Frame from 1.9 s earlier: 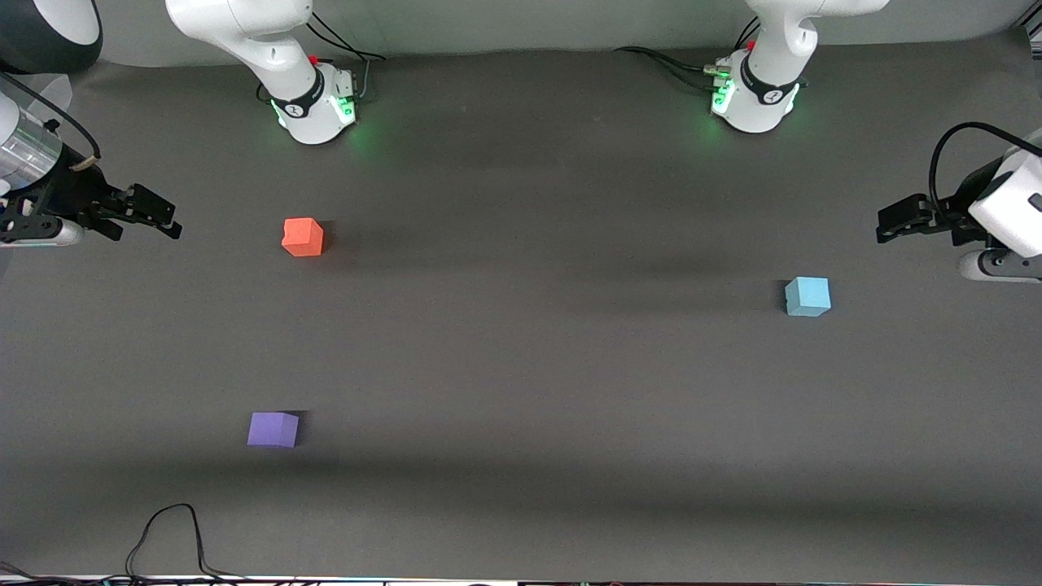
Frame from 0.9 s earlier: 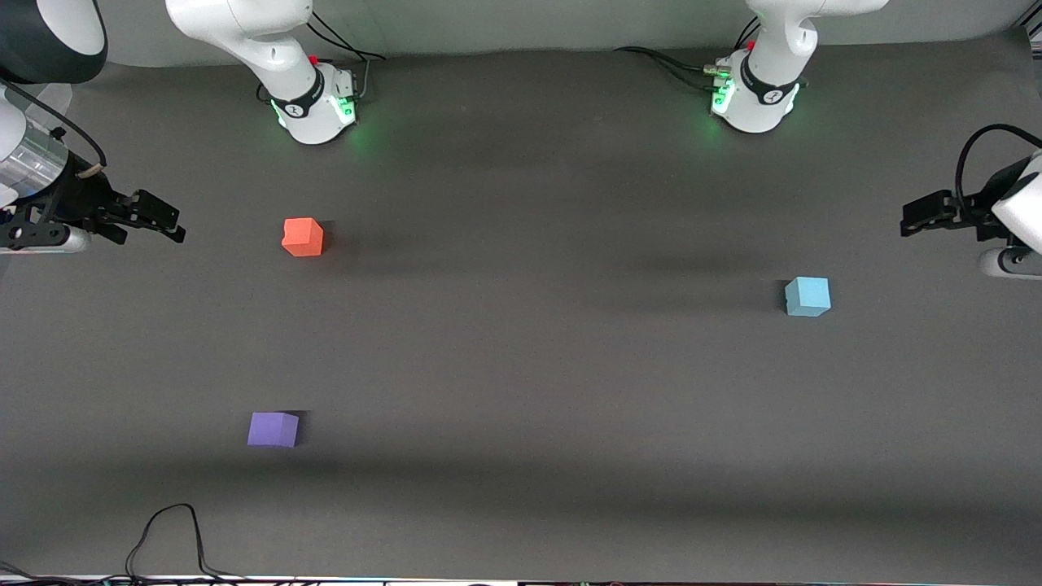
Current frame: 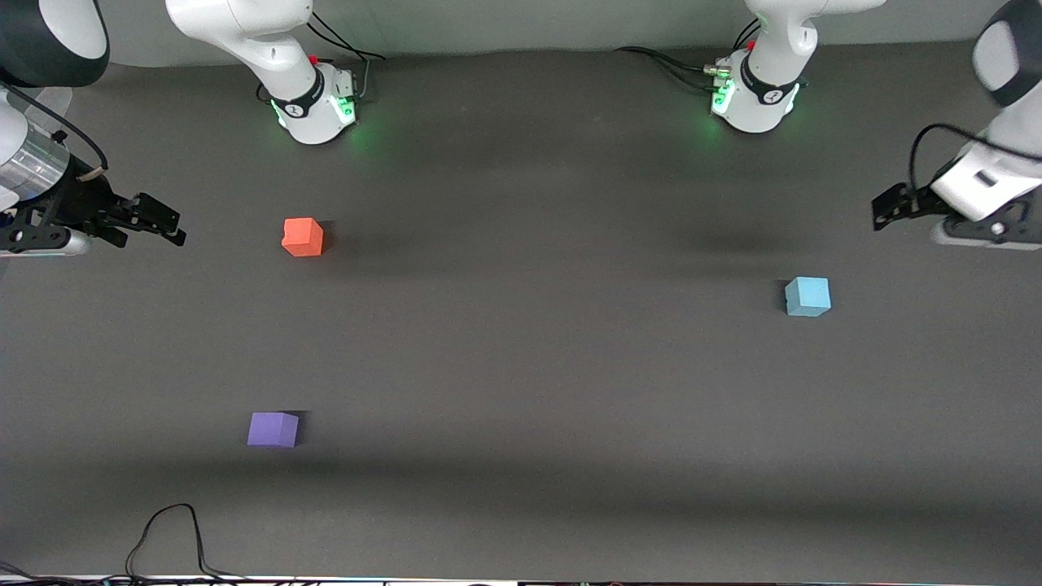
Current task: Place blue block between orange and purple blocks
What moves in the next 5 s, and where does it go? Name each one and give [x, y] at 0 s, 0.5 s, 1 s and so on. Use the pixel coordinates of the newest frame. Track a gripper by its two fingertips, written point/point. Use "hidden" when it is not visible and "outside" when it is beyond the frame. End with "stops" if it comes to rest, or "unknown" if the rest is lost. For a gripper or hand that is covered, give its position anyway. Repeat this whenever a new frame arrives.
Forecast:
light blue block: [808, 296] [808, 296] [808, 296] [811, 292] [815, 289] [768, 283] hidden [542, 277] hidden [542, 277] [542, 277]
robot's left gripper: [876, 227]/[936, 231] [807, 272]/[855, 278] [789, 291]/[834, 296] [797, 299]/[828, 302] [805, 296]/[833, 300] [763, 283]/[794, 284] [586, 270]/[615, 267] [531, 278]/[554, 276] [522, 285]/[564, 281] [578, 280]/[632, 273] [794, 260]/[861, 257]
robot's right gripper: [128, 243]/[181, 241] [129, 243]/[183, 242] [141, 244]/[194, 242] [144, 245]/[197, 243] [153, 248]/[206, 245] [156, 248]/[208, 245] [151, 243]/[204, 240] [149, 244]/[202, 241] [155, 244]/[208, 241] [158, 244]/[211, 240] [365, 246]/[416, 237]

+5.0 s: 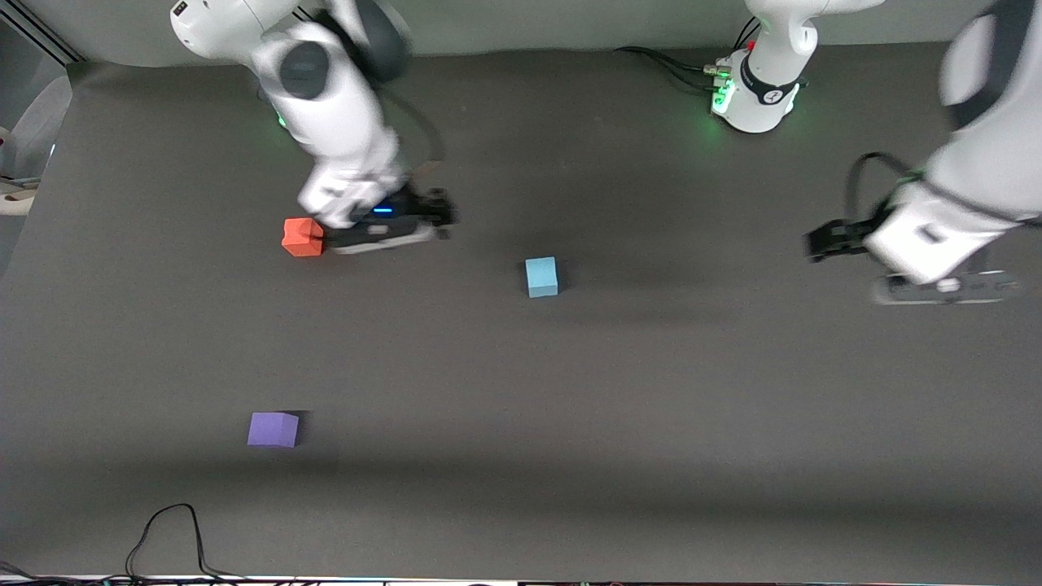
light blue block: [542, 277] [542, 277] [542, 277] [539, 278] [506, 281] [346, 330] [303, 321] [282, 318] [289, 323] stops
robot's left gripper: [814, 256]/[882, 254] [907, 244]/[980, 241] [920, 242]/[995, 240] [910, 235]/[984, 235] [907, 219]/[981, 220] [893, 225]/[966, 227] stops
robot's right gripper: [387, 246]/[439, 237] [519, 270]/[565, 265] [517, 287]/[559, 284] [521, 279]/[555, 278] [490, 284]/[517, 285] [306, 330]/[335, 334] [260, 314]/[284, 316] [267, 314]/[290, 316] [278, 320]/[301, 321] [270, 325]/[307, 326] [195, 313]/[238, 309]

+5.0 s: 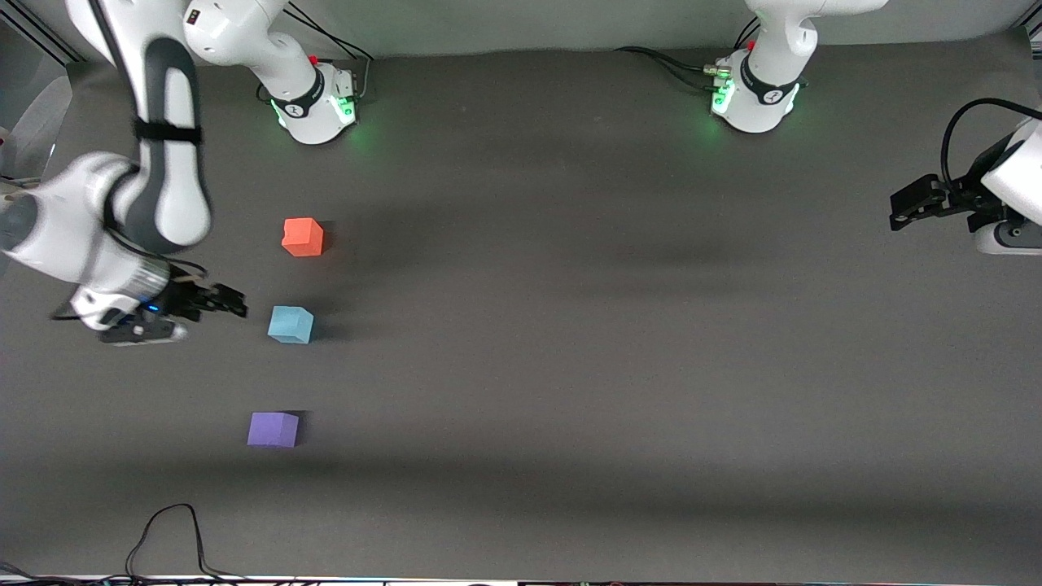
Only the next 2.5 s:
robot's right gripper: [199, 316]/[242, 312] [136, 270]/[188, 263] [119, 253]/[180, 247] [98, 265]/[158, 262] [119, 300]/[175, 297] [113, 306]/[169, 304]

